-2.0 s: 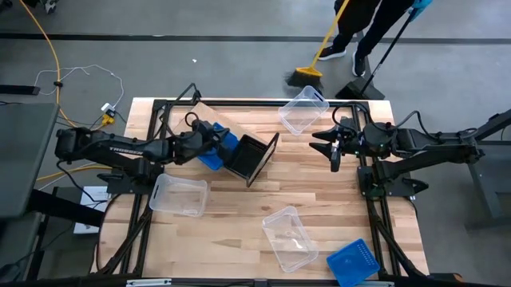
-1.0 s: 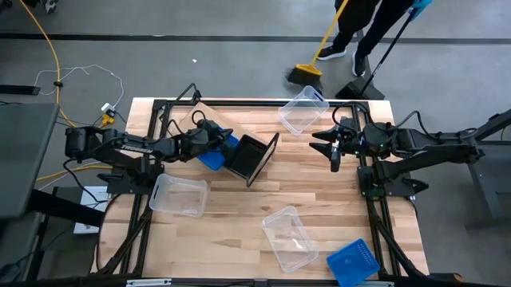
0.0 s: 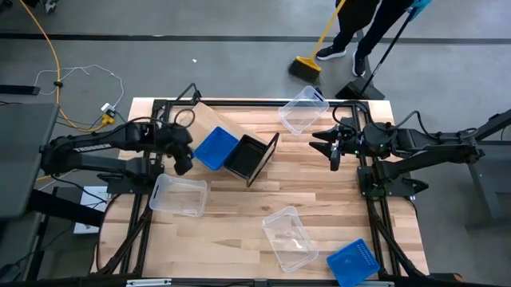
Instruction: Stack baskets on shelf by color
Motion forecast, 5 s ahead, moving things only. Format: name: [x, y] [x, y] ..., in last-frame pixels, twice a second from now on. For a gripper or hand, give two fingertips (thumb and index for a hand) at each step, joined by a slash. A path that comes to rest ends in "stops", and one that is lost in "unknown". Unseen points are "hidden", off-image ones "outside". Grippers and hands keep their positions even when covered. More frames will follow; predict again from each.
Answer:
blue plastic basket: [353, 263] [353, 263] [353, 263] [353, 263] [353, 263] [353, 263] [353, 263] [353, 263] [353, 262] [351, 254] [307, 199]
yellow broom: [321, 37] [321, 37] [321, 37] [302, 23] [284, 9] hidden hidden hidden hidden hidden [275, 4]
black long-handled dustpan: [367, 81] [367, 81] [367, 81] [367, 81] [367, 81] [368, 81] [368, 81] [363, 79] [324, 70] [280, 48] [267, 28]
blue-gloved hand: [411, 9]/[409, 19] [410, 8]/[409, 19] [410, 8]/[408, 19] [409, 8]/[408, 19] [409, 9]/[408, 19] [407, 9]/[407, 19] [405, 9]/[406, 19] [395, 6]/[396, 15] outside outside outside
robot's left gripper: [191, 152]/[191, 152] [184, 181]/[184, 181] [198, 172]/[198, 172] [207, 165]/[207, 165] [208, 166]/[208, 166] [205, 146]/[205, 146] [201, 142]/[201, 142] [201, 143]/[201, 143] [201, 143]/[201, 143] [202, 142]/[202, 142] [192, 129]/[192, 129]
robot's right gripper: [309, 143]/[311, 135] [309, 143]/[311, 135] [309, 143]/[311, 135] [309, 143]/[311, 136] [309, 144]/[311, 136] [321, 196]/[322, 190] [358, 242]/[365, 236] [359, 243]/[366, 237] [362, 248]/[369, 242] [362, 241]/[362, 241] [321, 182]/[321, 182]

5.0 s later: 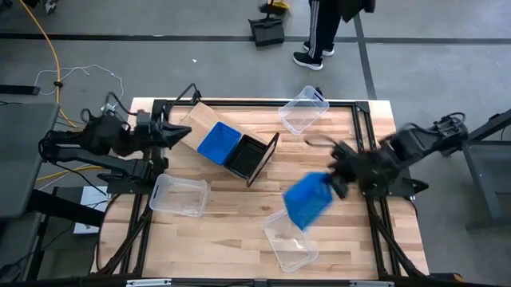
blue plastic basket: [307, 199] [242, 137] [232, 140] [223, 143] [218, 145] [218, 145] [217, 146] [218, 146] [218, 146] [220, 145] [222, 142]
yellow broom: [275, 4] hidden hidden [391, 4] hidden hidden hidden hidden hidden hidden hidden
black long-handled dustpan: [267, 28] [279, 23] hidden hidden hidden hidden hidden hidden hidden hidden hidden
robot's left gripper: [192, 129]/[192, 129] [186, 122]/[186, 122] [185, 119]/[185, 119] [185, 118]/[185, 118] [185, 118]/[185, 118] [185, 118]/[185, 118] [191, 125]/[191, 125] [198, 135]/[198, 135] [204, 172]/[204, 172] [208, 166]/[208, 166] [214, 161]/[214, 161]
robot's right gripper: [321, 182]/[321, 182] [253, 120]/[253, 120] [238, 128]/[238, 128] [229, 126]/[229, 126] [229, 129]/[229, 129] [231, 139]/[234, 130] [258, 146]/[259, 137] [291, 171]/[293, 165] [296, 169]/[298, 163] stops

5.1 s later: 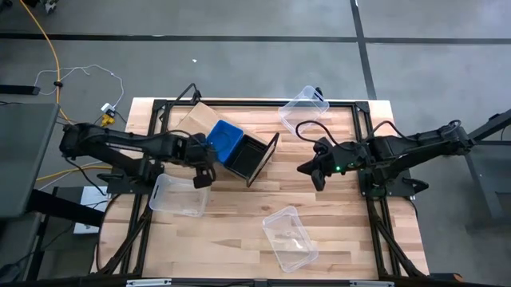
clear plastic basket: [303, 110] [303, 110] [304, 110] [305, 109] [305, 102] [303, 83] [275, 91] [251, 101] [246, 114] [240, 118] [235, 118]
robot's left gripper: [213, 163]/[213, 163] [205, 139]/[205, 139] [202, 129]/[202, 129] [205, 130]/[205, 130] [208, 131]/[208, 131] [197, 120]/[197, 120] [191, 111]/[191, 111] [212, 117]/[217, 131] [224, 124]/[223, 139] [226, 135]/[223, 149] [222, 140]/[220, 146]
robot's right gripper: [297, 170]/[297, 169] [292, 148]/[296, 144] [289, 129]/[296, 123] [290, 135]/[297, 128] [291, 136]/[296, 131] [287, 105]/[287, 105] [244, 112]/[244, 112] [245, 133]/[245, 133] [244, 148]/[244, 148] [243, 155]/[243, 155] [239, 155]/[239, 155]

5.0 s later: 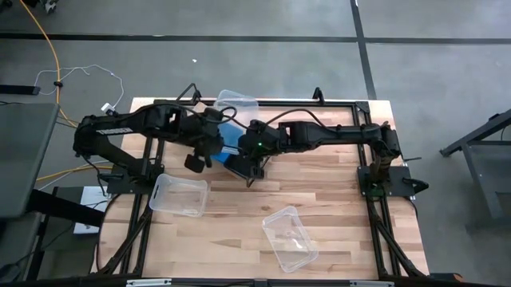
clear plastic basket: [235, 118] [228, 112] [214, 104] [203, 105] [197, 115] [195, 122] [197, 126] [199, 129] [197, 131] stops
robot's left gripper: [222, 140]/[220, 146] [219, 145]/[219, 145] [215, 138]/[215, 138] [196, 127]/[196, 127] [180, 141]/[180, 141] [175, 146]/[175, 146] [178, 147]/[177, 147] [180, 150]/[179, 151] [183, 145]/[179, 149] [185, 134]/[182, 141] [194, 141]/[194, 141]
robot's right gripper: [239, 155]/[239, 155] [238, 154]/[239, 150] [248, 145]/[251, 129] [272, 141]/[276, 125] [274, 141]/[277, 126] [274, 143]/[277, 127] [273, 143]/[276, 128] [270, 147]/[273, 131] [270, 150]/[273, 134] [270, 150]/[273, 134] [297, 163]/[298, 159]

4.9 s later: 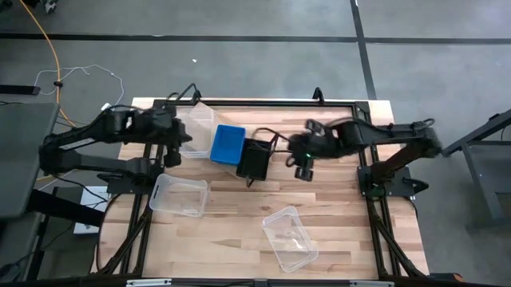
clear plastic basket: [196, 132] [195, 132] [194, 132] [194, 131] [195, 131] [195, 131] [195, 129] [198, 124] stops
robot's left gripper: [192, 139]/[192, 139] [197, 137]/[197, 137] [198, 146]/[198, 146] [187, 163]/[187, 163] [182, 171]/[182, 171] [180, 159]/[180, 159] [177, 152]/[177, 152] [175, 141]/[175, 141] [178, 136]/[178, 136] [189, 139]/[189, 139] [192, 171]/[192, 171]
robot's right gripper: [292, 157]/[294, 147] [279, 172]/[279, 172] [258, 179]/[258, 179] [255, 176]/[255, 176] [254, 174]/[254, 174] [255, 179]/[255, 179] [256, 179]/[256, 179] [256, 182]/[256, 182] [256, 182]/[256, 182] [258, 176]/[258, 176] [276, 163]/[276, 163]

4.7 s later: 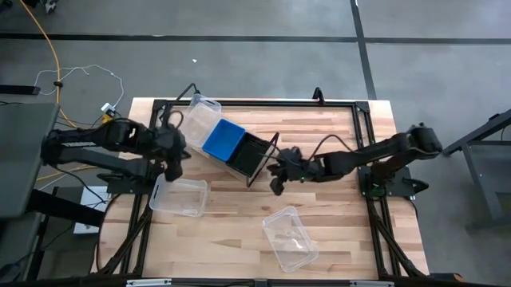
clear plastic basket: [179, 195] [179, 195] [179, 195] [179, 195] [181, 188] [191, 151] [188, 122] [191, 124] [192, 128] stops
robot's left gripper: [191, 156]/[191, 156] [194, 181]/[194, 183] [205, 201]/[200, 209] [210, 197]/[202, 203] [208, 198]/[207, 198] [210, 169]/[210, 169] [190, 92]/[190, 92] [196, 97]/[196, 97] [201, 100]/[200, 101] [203, 92]/[201, 100] [199, 113]/[202, 119]
robot's right gripper: [266, 169]/[266, 169] [277, 163]/[277, 163] stops

